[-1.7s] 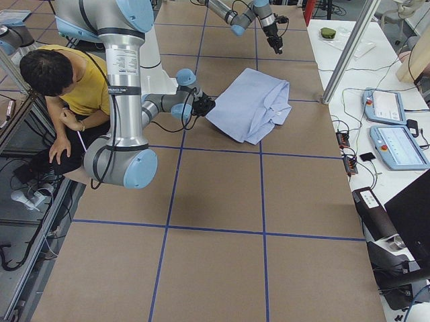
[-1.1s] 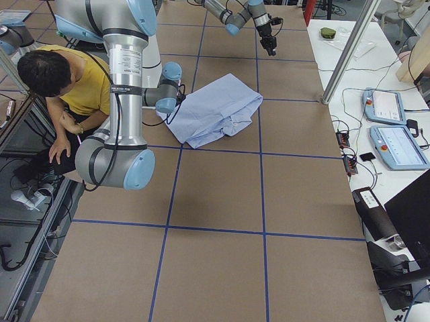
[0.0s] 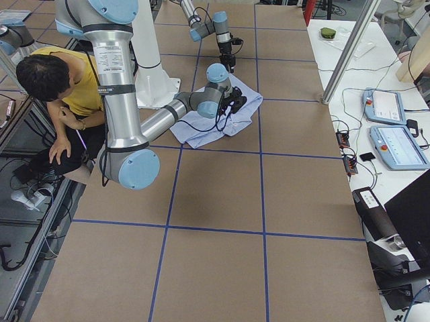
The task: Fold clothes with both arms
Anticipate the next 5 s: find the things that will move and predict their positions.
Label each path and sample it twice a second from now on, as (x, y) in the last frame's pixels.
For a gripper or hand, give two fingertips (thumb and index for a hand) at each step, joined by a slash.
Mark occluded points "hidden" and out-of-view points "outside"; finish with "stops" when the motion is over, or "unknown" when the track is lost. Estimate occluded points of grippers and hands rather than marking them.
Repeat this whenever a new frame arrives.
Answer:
light blue shirt: (212, 109) (212, 109) (212, 109) (212, 109) (212, 109) (212, 109) (212, 109) (212, 109) (212, 109) (216, 107) (223, 103)
robot's left gripper: (228, 72)/(233, 73) (225, 75)/(230, 76) (225, 76)/(229, 76) (226, 76)/(229, 77) (228, 75)/(228, 75) (226, 75)/(228, 76) (224, 75)/(229, 77) (224, 76)/(228, 78) (224, 77)/(227, 78) (227, 77)/(227, 77) (246, 74)/(246, 74)
robot's right gripper: (236, 101)/(224, 114) (243, 107)/(231, 119) (243, 110)/(232, 122) (244, 108)/(233, 120) (245, 108)/(233, 120) (245, 107)/(233, 120) (245, 108)/(233, 120) (244, 110)/(233, 122) stops

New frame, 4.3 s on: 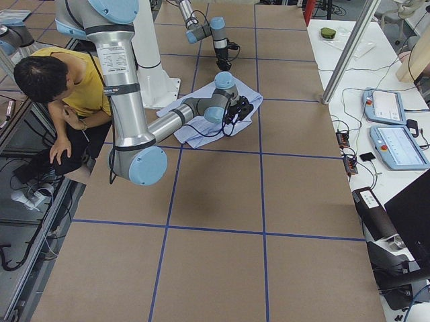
light blue shirt: (212, 109) (220, 105) (228, 102) (237, 100) (244, 98) stops
hand on the right: (65, 107)/(62, 114) (65, 107)/(62, 114) (64, 107)/(61, 114) (61, 106)/(59, 113) (60, 106)/(58, 113) (61, 108)/(59, 115) (65, 112)/(62, 119) (69, 117)/(65, 124) (72, 122)/(68, 129) (43, 119)/(42, 127) (15, 116)/(17, 125)
robot's left gripper: (226, 78)/(226, 78) (233, 75)/(233, 75) (266, 73)/(266, 73) (282, 78)/(282, 78) (278, 68)/(282, 70) (270, 55)/(274, 58) (269, 51)/(272, 54) (269, 50)/(272, 54) stops
robot's right gripper: (245, 112)/(233, 123) (245, 112)/(233, 123) (245, 112)/(233, 123) (244, 110)/(233, 121) (237, 101)/(227, 113) (227, 96)/(222, 108) (220, 96)/(220, 105) (215, 103)/(218, 110) (218, 112)/(223, 119) (221, 114)/(224, 121) (221, 100)/(216, 111)

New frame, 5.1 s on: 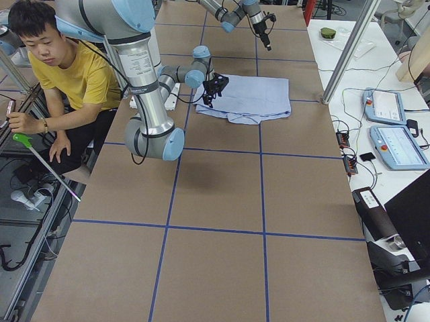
hand on the left: (69, 154)/(59, 162) (68, 154)/(58, 161) (67, 153)/(57, 161) (69, 145)/(61, 154) (71, 135)/(66, 145) (73, 125)/(71, 137) (78, 123)/(74, 135) (83, 122)/(77, 133) (86, 123)/(79, 134) (86, 127)/(81, 136) (87, 130)/(83, 138)
hand on the right: (7, 115)/(10, 124) (19, 110)/(21, 119) (30, 105)/(31, 114) (44, 109)/(45, 117) (58, 116)/(60, 123) (70, 123)/(72, 130) (72, 131)/(76, 140) (73, 140)/(79, 149) (76, 145)/(83, 154) (81, 148)/(89, 155) (85, 150)/(95, 157)
robot's left gripper: (267, 48)/(270, 51) (266, 48)/(269, 51) (265, 48)/(269, 51) (265, 49)/(269, 51) (265, 49)/(269, 51) (265, 49)/(269, 51) (260, 51)/(265, 52) (230, 62)/(236, 62) (211, 67)/(218, 66) (200, 72)/(208, 72) (199, 75)/(207, 75)
robot's right gripper: (220, 98)/(213, 108) (215, 96)/(203, 105) (209, 100)/(196, 107) (206, 101)/(194, 108) (205, 102)/(195, 108) (201, 105)/(200, 106) (200, 103)/(200, 103) stops

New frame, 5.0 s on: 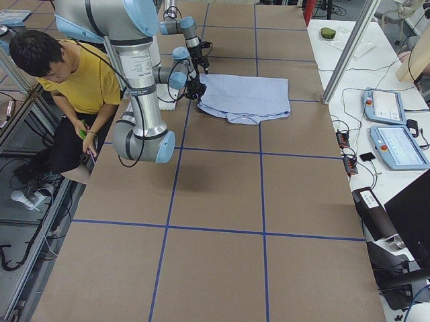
light blue shirt: (244, 98) (243, 98) (243, 97) (241, 96) (245, 95) (250, 96) (253, 97) (257, 98) stops
hand on the left: (87, 130)/(83, 138) (86, 131)/(82, 139) (86, 131)/(82, 139) (84, 131)/(79, 140) (79, 129)/(75, 137) (79, 132)/(73, 139) (79, 138)/(73, 144) (80, 144)/(73, 149) (81, 147)/(75, 152) (82, 146)/(77, 154) (82, 147)/(78, 154)
hand on the right: (85, 150)/(95, 157) (84, 151)/(94, 158) (83, 151)/(94, 158) (82, 151)/(93, 159) (82, 152)/(91, 160) (82, 152)/(89, 159) (82, 152)/(88, 159) stops
robot's left gripper: (199, 75)/(207, 75) (201, 76)/(207, 75) (205, 76)/(205, 76) (200, 70)/(200, 70) (207, 60)/(208, 60) (236, 55)/(236, 55) (253, 59)/(253, 59) (267, 67)/(267, 67) (276, 62)/(281, 63) (273, 53)/(279, 55) (269, 39)/(270, 43)
robot's right gripper: (200, 102)/(200, 102) (200, 102)/(200, 103) (200, 102)/(200, 102) (199, 98)/(199, 98) (211, 86)/(210, 86) (245, 82)/(245, 82) (266, 86)/(266, 86) (278, 96)/(276, 97) (294, 94)/(283, 103) (299, 100)/(288, 111) (297, 125)/(291, 139)

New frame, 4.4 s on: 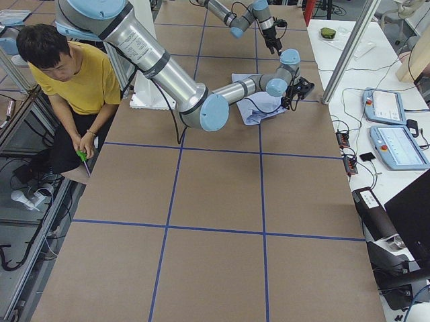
hand on the right: (81, 151)/(86, 158) (81, 151)/(86, 158) (81, 151)/(86, 158) (81, 151)/(85, 158) outside outside outside outside outside outside (88, 137)/(92, 144)
robot's left gripper: (274, 55)/(281, 57) (270, 42)/(271, 45) (270, 23)/(267, 28) (268, 5)/(263, 11) outside/(260, 2) outside outside outside outside stops
robot's right gripper: (299, 97)/(288, 108) (297, 120)/(290, 134) (302, 147)/(299, 164) (299, 179)/(301, 200) (286, 204)/(290, 227) (278, 206)/(281, 230) (276, 206)/(280, 230) (271, 204)/(275, 227) (257, 200)/(261, 223) (249, 191)/(254, 213) (248, 195)/(252, 217)

